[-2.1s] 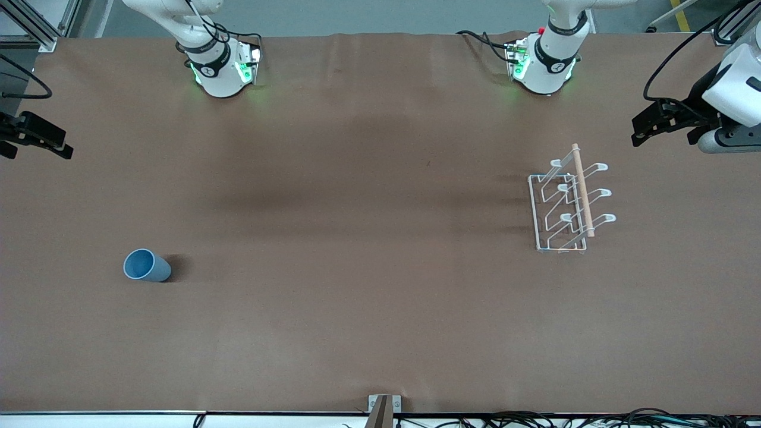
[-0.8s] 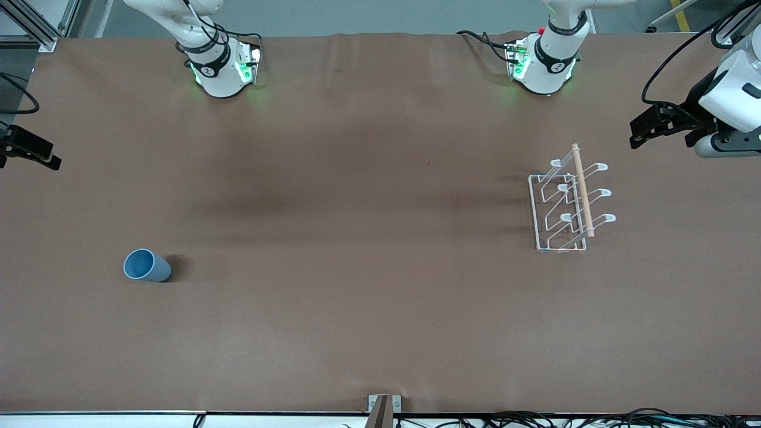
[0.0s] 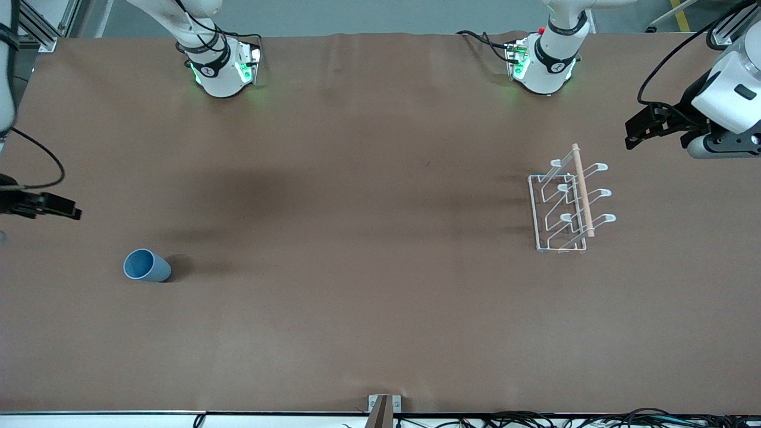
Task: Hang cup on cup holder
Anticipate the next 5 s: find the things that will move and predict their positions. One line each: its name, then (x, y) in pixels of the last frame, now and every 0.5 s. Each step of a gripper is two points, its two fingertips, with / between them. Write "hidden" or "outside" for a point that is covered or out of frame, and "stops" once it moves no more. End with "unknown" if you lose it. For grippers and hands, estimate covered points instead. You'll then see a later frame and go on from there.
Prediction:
blue cup: (146, 265) (146, 265) (146, 265) (146, 265) (148, 265) (158, 263) (191, 263) (271, 249) (319, 232) (360, 215) (377, 194)
robot's left gripper: (629, 145)/(681, 144) (627, 145)/(679, 144) (627, 145)/(678, 144) (623, 146)/(673, 146) (623, 146)/(673, 146) (624, 146)/(673, 146) (622, 148)/(672, 150) (605, 152)/(655, 157) (514, 126)/(562, 143) (428, 111)/(471, 138) (385, 119)/(424, 148)
robot's right gripper: (35, 212)/(76, 214) (91, 242)/(123, 244) (110, 248)/(137, 248) (116, 262)/(141, 262) (132, 264)/(145, 264) (146, 262)/(147, 262) (172, 260)/(173, 261) (264, 248)/(265, 248) (312, 228)/(312, 228) (354, 208)/(354, 208) (369, 189)/(370, 189)

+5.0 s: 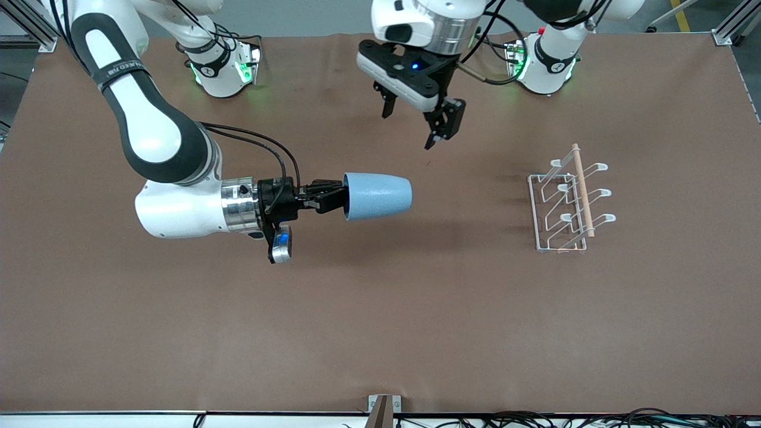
blue cup: (377, 196) (379, 163) (375, 166) (373, 166) (373, 166) (401, 171) (466, 183) (537, 198) (572, 207) (581, 211) (579, 213)
robot's left gripper: (387, 117)/(427, 146) (379, 141)/(411, 172) (376, 145)/(403, 178) (372, 156)/(395, 187) (373, 159)/(391, 185) (393, 158)/(411, 183) (471, 174)/(490, 199) (557, 189)/(572, 216) (592, 193)/(602, 220) (598, 195)/(606, 222) (600, 200)/(605, 228)
robot's right gripper: (369, 189)/(369, 190) (370, 160)/(370, 160) (367, 162)/(368, 162) (367, 161)/(367, 161) (367, 161)/(367, 161) (361, 159)/(368, 162) (323, 191)/(334, 195) (251, 238)/(275, 237) (145, 264)/(183, 262) (95, 257)/(140, 257) (67, 226)/(115, 227)

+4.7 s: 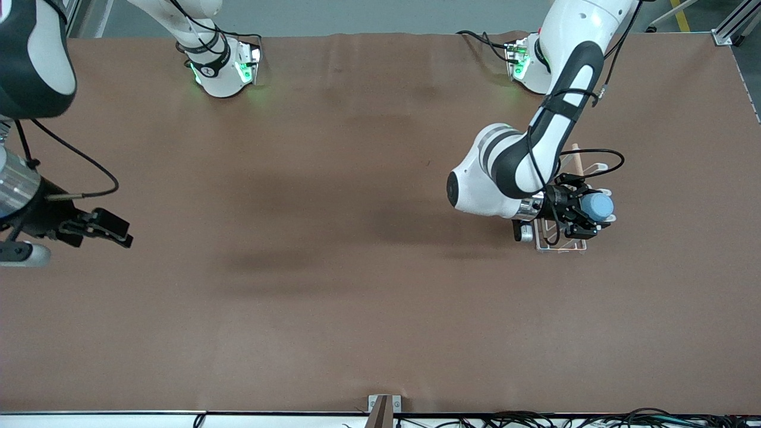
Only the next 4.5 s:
blue cup: (583, 212) (576, 214) (570, 217) (562, 220) (553, 224) stops
robot's left gripper: (602, 196)/(609, 224) (597, 201)/(603, 229) (591, 204)/(596, 231) (586, 202)/(593, 234) (570, 204)/(592, 236) (526, 207)/(568, 219) (544, 223)/(592, 224) (603, 209)/(656, 207) (626, 158)/(676, 154) (622, 137)/(672, 134)
robot's right gripper: (82, 243)/(128, 244) (57, 213)/(107, 216) (36, 184)/(88, 189) (26, 182)/(77, 187) (33, 160)/(83, 165) (44, 162)/(92, 166) stops

